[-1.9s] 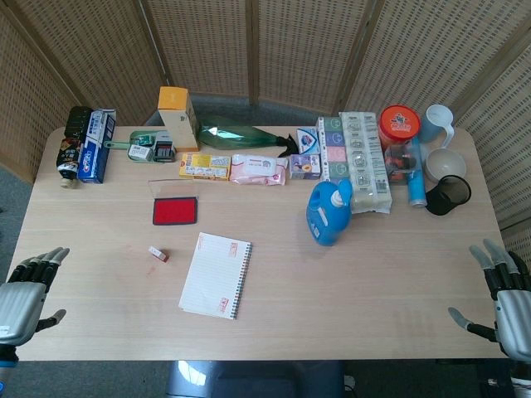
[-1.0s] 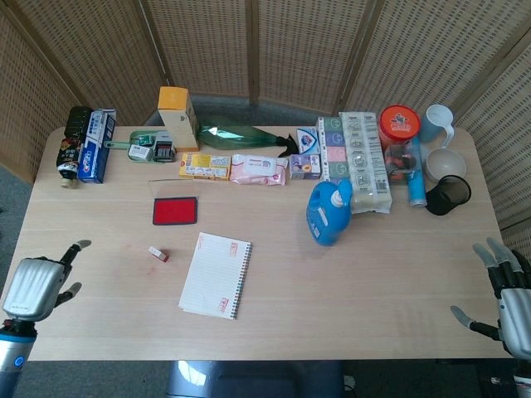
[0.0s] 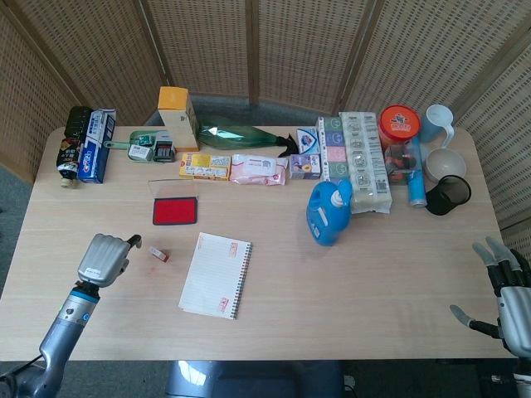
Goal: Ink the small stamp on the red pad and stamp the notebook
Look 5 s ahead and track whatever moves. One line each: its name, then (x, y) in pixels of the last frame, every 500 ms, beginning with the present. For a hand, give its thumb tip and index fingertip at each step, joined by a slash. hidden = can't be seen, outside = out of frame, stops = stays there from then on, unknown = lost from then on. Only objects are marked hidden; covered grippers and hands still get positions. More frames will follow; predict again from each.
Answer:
small stamp: (158, 254) (158, 254) (158, 254) (158, 254) (160, 254) (161, 255) (163, 247) (158, 228) (161, 217) (164, 211) (166, 212)
left robot hand: (128, 261)/(139, 245) (139, 260)/(149, 247) (147, 257)/(157, 245) (152, 256)/(160, 245) (154, 255)/(163, 244) (154, 254)/(160, 246) (156, 248)/(161, 240) (152, 228)/(157, 221) (156, 217)/(161, 209) (160, 211)/(166, 203) (162, 212)/(168, 204)
right robot hand: (451, 306)/(474, 244) (453, 305)/(476, 244) (455, 304)/(479, 242) (456, 304)/(480, 242) (456, 304)/(480, 242) (455, 304)/(479, 241) (454, 304)/(478, 242) (451, 305)/(474, 243) (451, 300)/(474, 238) (452, 296)/(475, 235) (453, 295)/(477, 234)

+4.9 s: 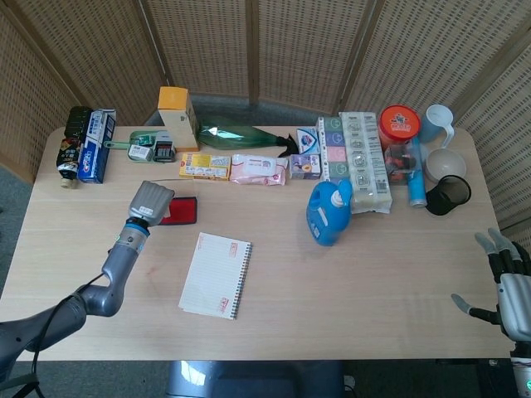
small stamp: (166, 211) (168, 212) (170, 210) (174, 213) (186, 236) (194, 247) (202, 247) (207, 243) stops
left robot hand: (162, 211)/(168, 204) (163, 212)/(170, 205) (165, 209)/(172, 202) (170, 212)/(177, 205) (182, 235)/(191, 228) (191, 246)/(201, 240) (199, 245)/(210, 240) (203, 243)/(214, 237) stops

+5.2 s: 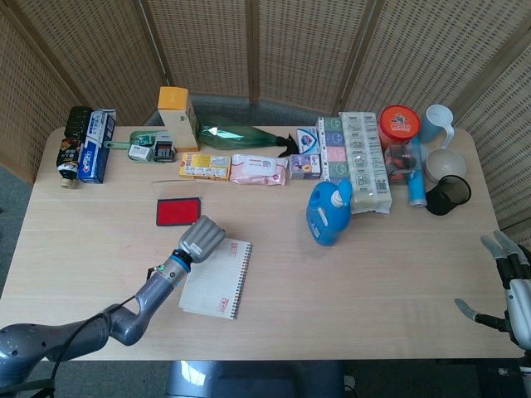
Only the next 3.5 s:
small stamp: (207, 243) (199, 237) (171, 227) (154, 237) (154, 248) (159, 250) stops
left robot hand: (203, 242)/(214, 236) (195, 236)/(207, 230) (167, 225)/(177, 219) (149, 236)/(159, 230) (149, 247)/(159, 240) (154, 249)/(164, 241) (153, 248)/(164, 238) (130, 238)/(145, 225)
right robot hand: (455, 299)/(481, 237) (454, 301)/(479, 238) (451, 304)/(475, 241) (451, 305)/(475, 241) (450, 306)/(473, 243) stops

